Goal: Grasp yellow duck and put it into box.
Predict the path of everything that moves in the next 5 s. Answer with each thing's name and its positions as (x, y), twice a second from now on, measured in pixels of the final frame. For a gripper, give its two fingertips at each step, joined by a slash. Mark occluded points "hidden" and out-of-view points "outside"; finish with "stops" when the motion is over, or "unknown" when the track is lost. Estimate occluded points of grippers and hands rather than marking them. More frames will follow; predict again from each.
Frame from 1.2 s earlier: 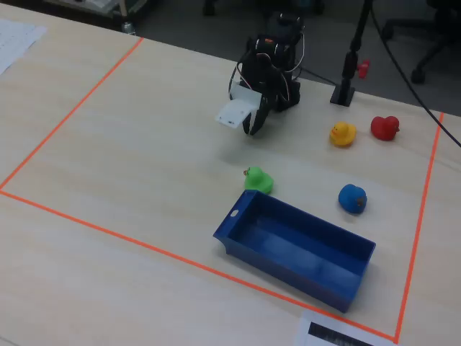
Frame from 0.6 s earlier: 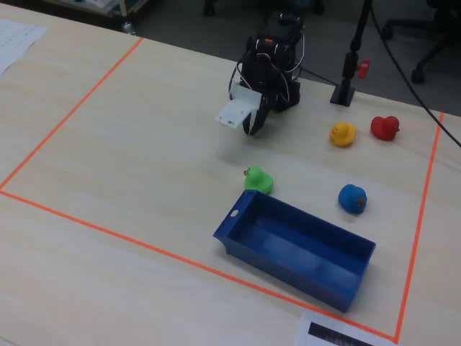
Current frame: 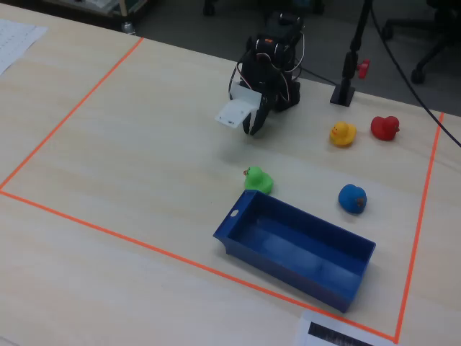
gripper: (249, 135)/(249, 135) (249, 135)/(249, 135) (249, 135)/(249, 135) (249, 135)/(249, 135) (249, 135)/(249, 135) (249, 135)/(249, 135) (244, 130)/(255, 135) (272, 113)/(297, 119) (306, 112)/(337, 116) (321, 115)/(351, 120) (323, 122)/(352, 128)

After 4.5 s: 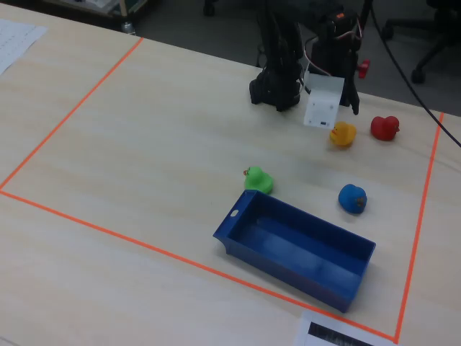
yellow rubber duck: (343, 134) (343, 134) (343, 134) (324, 132) (294, 130) (309, 167) (315, 208) (300, 239) (296, 249) (300, 249) (300, 249)
gripper: (321, 115)/(351, 120) (323, 122)/(352, 128) (322, 127)/(350, 134) (322, 130)/(330, 132) (298, 125)/(302, 126) (292, 169)/(296, 170) (314, 207)/(318, 209) (295, 232)/(305, 237) (283, 172)/(291, 173) (260, 108)/(260, 108) (252, 139)/(252, 139)

